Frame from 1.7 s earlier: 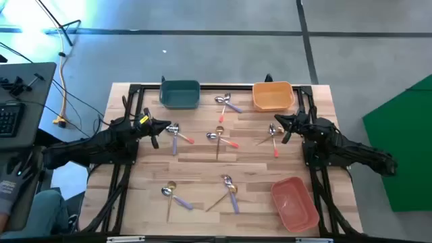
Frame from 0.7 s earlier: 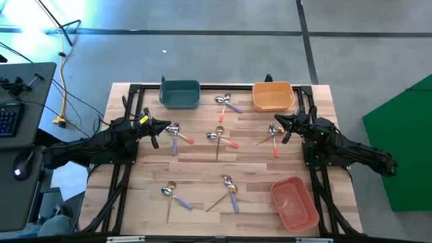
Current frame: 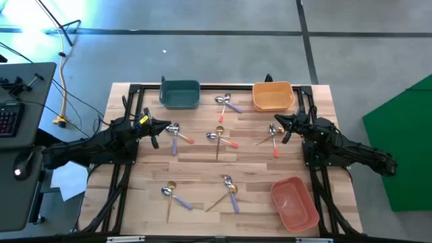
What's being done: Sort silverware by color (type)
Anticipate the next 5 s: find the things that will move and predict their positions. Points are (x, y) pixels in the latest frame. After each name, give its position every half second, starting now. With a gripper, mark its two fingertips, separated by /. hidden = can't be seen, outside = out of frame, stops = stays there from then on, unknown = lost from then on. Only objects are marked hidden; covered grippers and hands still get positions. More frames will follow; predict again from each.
red-handled spoon: (222, 140) (222, 140) (222, 140) (222, 140) (222, 140) (222, 140) (222, 140) (222, 140) (222, 140) (223, 140) (218, 129)
robot's left gripper: (171, 122)/(171, 123) (171, 122)/(171, 123) (171, 122)/(171, 123) (171, 124)/(171, 124) (172, 124)/(172, 124) (174, 130)/(174, 130) (175, 135)/(175, 135) (175, 131)/(175, 131) (175, 128)/(175, 128) stops
robot's right gripper: (275, 115)/(275, 115) (275, 115)/(275, 115) (275, 115)/(275, 115) (279, 109)/(279, 109) (285, 109)/(285, 109) (257, 108)/(257, 108) (233, 116)/(234, 113) (224, 133)/(226, 128) (222, 142)/(224, 137) (224, 139)/(224, 139) (223, 127)/(223, 127)

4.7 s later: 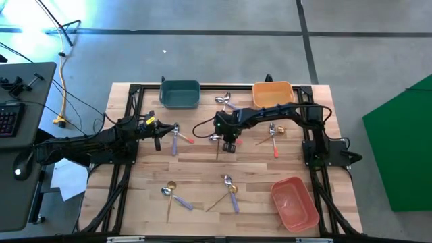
red-handled spoon: (223, 140) (214, 121) (206, 102) (208, 106) (230, 142) (265, 173) (287, 192) (291, 198) (290, 201) stops
robot's left gripper: (175, 127)/(175, 127) (175, 125)/(175, 125) (174, 123)/(174, 123) (174, 122)/(174, 122) (174, 120)/(174, 120) (173, 117)/(173, 117) (173, 117)/(173, 117) (173, 118)/(173, 118) (173, 118)/(173, 118) (174, 121)/(174, 121) (177, 127)/(177, 127)
robot's right gripper: (225, 141)/(226, 140) (214, 104)/(214, 104) (196, 89)/(196, 89) (209, 106)/(209, 106) (233, 145)/(233, 145) (264, 178)/(264, 178) (293, 196)/(293, 196) (291, 202)/(291, 202) (289, 203)/(290, 202) (294, 201)/(298, 197) (274, 167)/(274, 167)

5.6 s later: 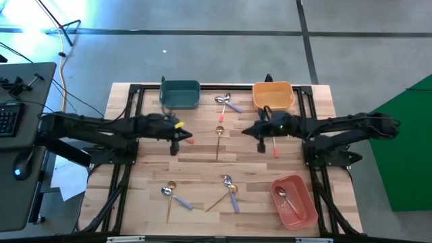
blue-handled spoon: (177, 198) (177, 198) (177, 198) hidden (182, 190) (183, 187) (185, 181) (186, 181) (184, 175) (183, 144) (182, 113)
robot's left gripper: (192, 136)/(192, 136) (185, 174)/(185, 174) (177, 199)/(176, 203) (179, 194)/(177, 201) (178, 196)/(178, 197) (185, 166)/(185, 166) (188, 171)/(188, 175) (187, 173)/(187, 179) (185, 170)/(185, 171) (179, 133)/(179, 133) (180, 89)/(180, 89)
robot's right gripper: (242, 131)/(242, 131) (240, 121)/(240, 121) stops

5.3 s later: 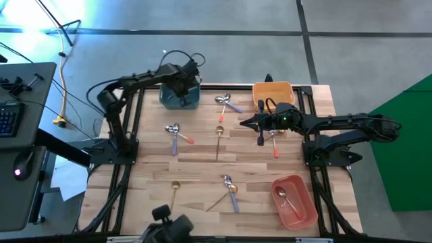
gold spoon: (271, 136) (271, 136) (271, 136) (271, 136) (271, 136) (271, 136) (271, 136) (271, 136) (271, 135) (270, 129) (272, 111)
robot's left gripper: (182, 93)/(182, 93) (181, 96)/(181, 96) (182, 93)/(183, 96) (188, 88)/(189, 89) (194, 112)/(195, 112) (196, 135)/(196, 136) stops
robot's right gripper: (240, 123)/(240, 123) (240, 123)/(240, 123) (240, 123)/(240, 123) (241, 120)/(241, 120) (239, 129)/(240, 124) (264, 135)/(265, 128) (268, 142)/(268, 136) (268, 141)/(267, 135) (268, 140)/(268, 138) (263, 134)/(263, 134) (264, 105)/(264, 105)

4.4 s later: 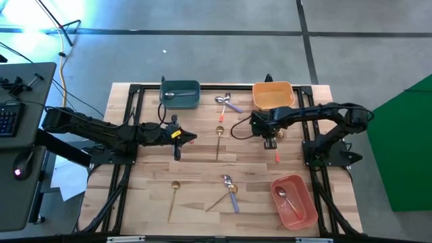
gold spoon: (269, 134) (271, 116) (273, 98) (273, 100) stops
red-handled spoon: (179, 134) (179, 134) (179, 134) (179, 134) (179, 134) (179, 134) (179, 134) (179, 134) (179, 134) (185, 136) (201, 143)
robot's left gripper: (197, 136)/(197, 136) (197, 136)/(197, 137) (197, 135)/(197, 136) (197, 135)/(197, 136) (197, 136)/(197, 136) (196, 138)/(196, 138) (181, 141)/(181, 143) (182, 130)/(181, 136) (180, 134)/(180, 136) (183, 133)/(183, 133) (197, 137)/(197, 137)
robot's right gripper: (264, 135)/(264, 135) (263, 115)/(263, 115) (269, 96)/(269, 96) (271, 99)/(271, 98) (270, 98)/(271, 96) (262, 98)/(262, 98) (259, 111)/(259, 111) (256, 117)/(256, 117) (256, 117)/(256, 117) (256, 117)/(256, 117) (249, 130)/(249, 130)

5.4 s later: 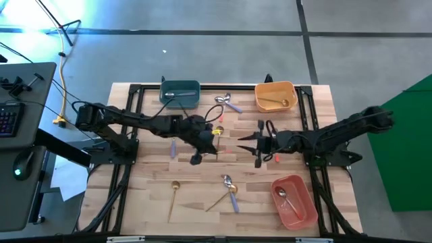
red-handled spoon: (215, 148) (225, 138) (224, 136) (224, 136) (234, 142) (261, 150) (277, 180) (286, 195) (288, 196) stops
robot's left gripper: (218, 152)/(218, 152) (226, 137)/(226, 137) (226, 135)/(226, 135) (226, 135)/(226, 136) (224, 132)/(224, 139) (220, 131)/(221, 137) stops
robot's right gripper: (237, 145)/(237, 140) (230, 148)/(232, 140) (222, 140)/(224, 132) (220, 136)/(220, 136) (233, 143)/(233, 143) (261, 156)/(261, 156) (277, 193)/(277, 193) (289, 207)/(289, 207) (292, 207)/(292, 207) (293, 207)/(293, 207) (293, 205)/(294, 204)

